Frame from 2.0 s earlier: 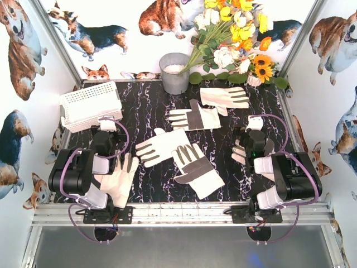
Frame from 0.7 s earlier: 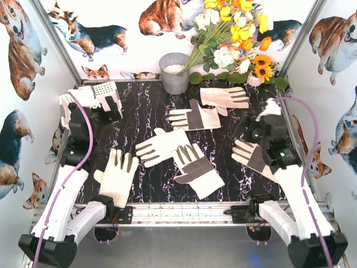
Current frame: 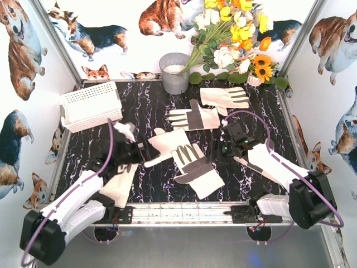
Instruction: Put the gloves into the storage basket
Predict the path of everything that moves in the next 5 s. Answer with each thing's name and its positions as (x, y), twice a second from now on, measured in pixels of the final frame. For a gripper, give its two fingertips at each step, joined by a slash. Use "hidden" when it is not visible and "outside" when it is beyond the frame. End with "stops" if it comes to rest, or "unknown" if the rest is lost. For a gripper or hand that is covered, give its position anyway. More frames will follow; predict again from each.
white work glove with grey band: (198, 171) (198, 171) (198, 171) (196, 172) (204, 162) (210, 167) (201, 167) (187, 166) (184, 168) (187, 170) (188, 171)
white glove with olive finger sides: (163, 146) (163, 146) (163, 146) (162, 146) (162, 145) (164, 145) (159, 144) (147, 143) (143, 142) stops
cream glove with olive finger sides: (118, 178) (118, 178) (118, 178) (118, 178) (118, 178) (118, 178) (116, 178) (110, 178) stops
robot's left gripper: (147, 155)/(160, 152) (169, 179)/(177, 176) (179, 184)/(183, 183) (181, 182)/(181, 182) (189, 166)/(189, 166) (191, 169)/(191, 169) (181, 172)/(181, 172) (165, 173)/(165, 173) (164, 176)/(164, 176) (167, 176)/(167, 176) (157, 172)/(172, 171)
robot's right gripper: (207, 162)/(216, 163) (205, 163)/(213, 165) (204, 164)/(212, 165) (209, 167)/(209, 167) (220, 160)/(220, 160) (226, 169)/(226, 169) (216, 168)/(216, 168) (200, 165)/(200, 165) (199, 166)/(199, 166) (203, 171)/(203, 171) (202, 170)/(212, 172)

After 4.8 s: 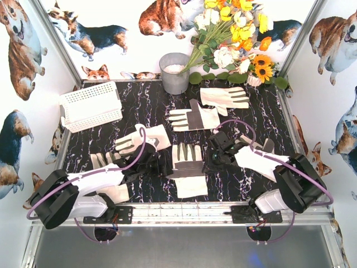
white work glove with grey band: (188, 171) (188, 171) (188, 171) (188, 171) (188, 171) (186, 175) (184, 177) (183, 178) (183, 179) (182, 180) (182, 177)
white work glove with grey band: (195, 118) (195, 118) (195, 118) (195, 118) (195, 119) (195, 132) (196, 137) (197, 139) (198, 140) (199, 142) (205, 145)
robot's left gripper: (161, 173)/(172, 172) (151, 154)/(168, 154) (107, 131)/(125, 126) (99, 133)/(117, 129) (99, 135)/(118, 131) (100, 135)/(118, 131) (100, 135)/(118, 131) (100, 135)/(118, 131) (109, 136)/(126, 133) (144, 163)/(156, 162) (159, 183)/(167, 182)
robot's right gripper: (203, 171)/(206, 171) (207, 157)/(221, 159) (220, 134)/(233, 138) (218, 121)/(224, 125) (219, 125)/(220, 126) (217, 147)/(217, 147) (212, 139)/(221, 142) (206, 124)/(213, 125) (199, 121)/(205, 122) (207, 129)/(208, 129) (222, 135)/(222, 135)

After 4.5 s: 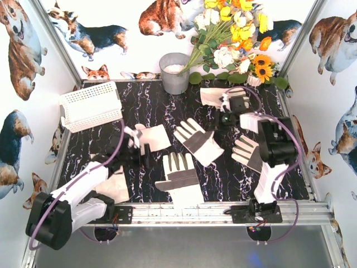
white work glove with grey band: (182, 180) (182, 177) (182, 173) stops
white work glove with grey band: (199, 142) (205, 145) (211, 149) (217, 152) (213, 147) (209, 142) (204, 146) (203, 146) (207, 148) (207, 147) (204, 162)
robot's left gripper: (146, 165)/(157, 165) (160, 183)/(167, 182) (163, 178)/(163, 178) (161, 169)/(168, 169) (166, 141)/(179, 142) (189, 131)/(203, 129) (193, 129)/(202, 120) (196, 134)/(204, 125) (201, 135)/(206, 129) (206, 133)/(206, 133) (197, 149)/(197, 149)
robot's right gripper: (209, 129)/(209, 129) (222, 135)/(223, 135) (229, 134)/(229, 134) (231, 141)/(232, 141) (229, 130)/(229, 130) (212, 124)/(212, 124) (204, 130)/(204, 130) (203, 130)/(204, 130) (200, 134)/(201, 134) (199, 137)/(199, 137) (195, 141)/(202, 138)

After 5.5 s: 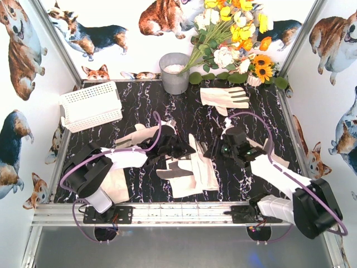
white work glove with grey band: (202, 165) (203, 167) (200, 164) (192, 154) (193, 147) (194, 146) (196, 143) (197, 143) (196, 144) stops
robot's left gripper: (196, 151)/(196, 151) (196, 158)/(198, 157) (196, 160)/(196, 160) (190, 150)/(190, 150) (190, 143)/(190, 143) (189, 144)/(189, 144) (178, 140)/(183, 145) (168, 132)/(175, 144) (182, 135)/(186, 147) (181, 147)/(182, 152) (176, 151)/(177, 155)
robot's right gripper: (204, 155)/(206, 155) (206, 165)/(207, 166) (205, 161)/(209, 162) (204, 144)/(212, 145) (202, 144)/(205, 142) (198, 143)/(198, 143) (200, 143)/(200, 143) stops

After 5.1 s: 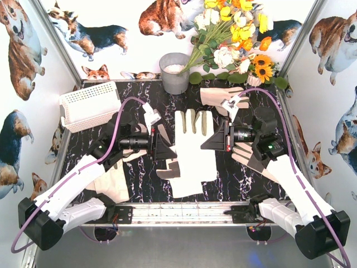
white work glove with grey band: (195, 147) (192, 150) (188, 159) (184, 167) (183, 169) (182, 169) (182, 169) (183, 169) stops
robot's left gripper: (175, 151)/(177, 155) (174, 151)/(174, 151) (167, 167)/(167, 167) (165, 175)/(165, 175) (165, 174)/(165, 174) (164, 174)/(164, 174) (162, 174)/(163, 174) (164, 164)/(167, 163) (175, 170)/(176, 170) stops
robot's right gripper: (201, 146)/(201, 146) (201, 146)/(201, 146) (193, 158)/(193, 158) (189, 166)/(189, 166) (189, 165)/(189, 165) (188, 166)/(188, 166) (189, 168)/(189, 168) (189, 167)/(189, 167) (189, 167)/(189, 167) (195, 166)/(199, 165) (196, 168)/(198, 168)

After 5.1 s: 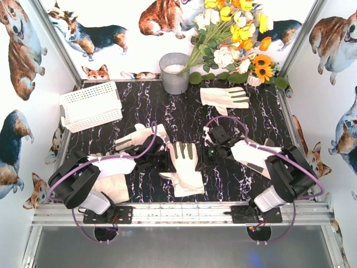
white work glove with grey band: (185, 170) (183, 171) (182, 171) (182, 172) (182, 172) (184, 172) (185, 170) (182, 166) stops
white work glove with grey band: (185, 169) (184, 169) (183, 169) (182, 170) (182, 171) (184, 170) (185, 168) (183, 164) stops
robot's left gripper: (175, 171)/(176, 171) (173, 170)/(176, 170) (169, 171)/(172, 171) (168, 174)/(170, 174) (168, 174)/(170, 174) (159, 166)/(169, 165) (164, 162)/(175, 163) (172, 159)/(178, 163) (176, 162)/(178, 165) stops
robot's right gripper: (196, 170)/(198, 170) (196, 164)/(202, 165) (194, 166)/(201, 167) (191, 167)/(197, 169) (190, 170)/(191, 171) (192, 169)/(193, 169) (194, 166)/(194, 166) (191, 165)/(191, 165) (190, 163)/(190, 163) (191, 161)/(191, 161) (193, 159)/(193, 158)

